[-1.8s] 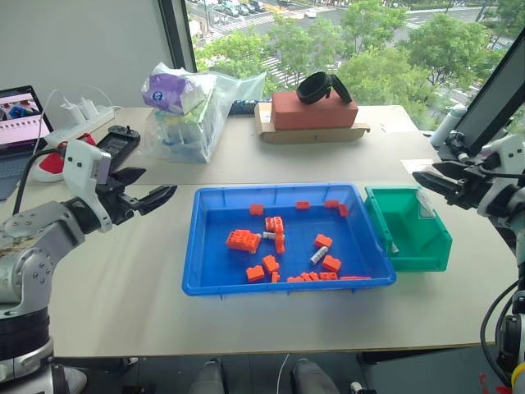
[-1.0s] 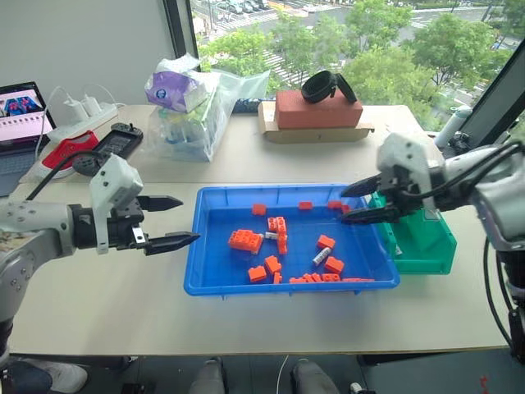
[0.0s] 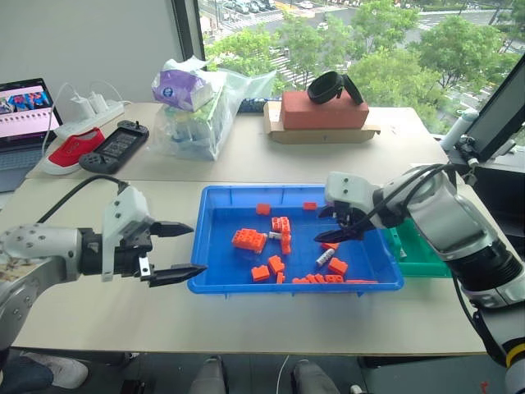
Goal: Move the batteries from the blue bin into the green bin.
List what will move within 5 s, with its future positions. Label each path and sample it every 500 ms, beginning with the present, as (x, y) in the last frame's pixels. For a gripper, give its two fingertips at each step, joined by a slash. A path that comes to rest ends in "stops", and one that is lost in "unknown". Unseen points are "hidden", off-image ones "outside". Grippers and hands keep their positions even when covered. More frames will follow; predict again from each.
white battery: (325, 257) (327, 257) (327, 258) (325, 254) (367, 181) (394, 220) (402, 232) hidden hidden hidden hidden
small orange brick: (330, 244) (331, 244) (334, 245) hidden (353, 246) (346, 244) (344, 243) (348, 244) stops
small orange brick: (338, 266) (340, 267) (343, 267) (348, 267) (352, 268) (347, 266) (345, 265) (348, 267) stops
left gripper: (194, 230)/(208, 268) (219, 218)/(231, 256) (235, 212)/(246, 250) (235, 213)/(247, 252) (248, 204)/(261, 240) (225, 202)/(238, 236) (213, 203)/(225, 235) (202, 208)/(215, 240) (194, 203)/(210, 235) (199, 202)/(216, 234) (202, 203)/(218, 234)
right gripper: (317, 216)/(313, 240) (323, 229)/(322, 255) (328, 243)/(326, 263) (326, 250)/(326, 256) (364, 180)/(363, 185) (408, 203)/(401, 215) (401, 186)/(389, 211) (340, 188)/(322, 211) (287, 216)/(276, 225) (288, 221)/(280, 227) (296, 223)/(290, 229)

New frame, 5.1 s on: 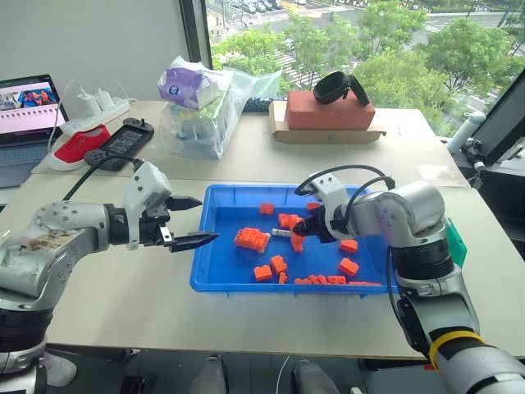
white battery: (283, 233) (282, 236) (282, 236) (282, 236) (282, 236) (282, 236) (330, 235) (379, 233) (406, 237) (408, 242) (411, 247)
long orange brick cluster: (293, 231) (304, 211) (340, 222) hidden hidden hidden hidden hidden (339, 226) hidden hidden
left gripper: (203, 203)/(219, 234) (205, 204)/(221, 236) (211, 203)/(227, 235) (210, 205)/(226, 237) (208, 206)/(225, 239) (208, 208)/(225, 240) (211, 207)/(226, 240) (213, 206)/(228, 239) (208, 205)/(222, 238) (200, 210)/(215, 243) (192, 215)/(208, 248)
right gripper: (298, 223)/(292, 230) (310, 204)/(304, 210) (348, 214)/(341, 221) (325, 220)/(318, 228) (302, 225)/(294, 235) (283, 232)/(279, 239) (339, 218)/(330, 226) (395, 203)/(382, 214) (402, 176)/(387, 190) (346, 196)/(332, 214) (290, 215)/(276, 237)

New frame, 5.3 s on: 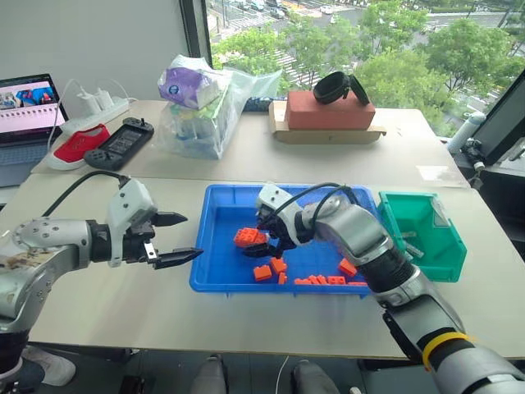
white battery: (262, 244) (261, 246) (260, 244) (261, 244) (261, 244) (269, 226) (299, 207) (348, 227) (396, 247) (415, 255) (414, 254)
wide orange brick cluster: (250, 239) (262, 229) (283, 216) (285, 217) hidden hidden (288, 218) stops
left gripper: (188, 218)/(203, 251) (195, 211)/(211, 244) (196, 209)/(212, 241) (197, 209)/(212, 240) (197, 208)/(212, 240) (200, 207)/(215, 240) (216, 203)/(230, 237) (242, 194)/(255, 229) (268, 186)/(280, 221) (261, 183)/(274, 217) (219, 185)/(239, 213)
right gripper: (257, 227)/(242, 251) (269, 220)/(258, 238) (290, 207)/(277, 223) (280, 211)/(265, 234) (263, 227)/(251, 253) (273, 217)/(262, 237) (308, 195)/(297, 213) (370, 203)/(351, 221) (431, 210)/(406, 229) (476, 213)/(447, 230) (500, 225)/(471, 235)

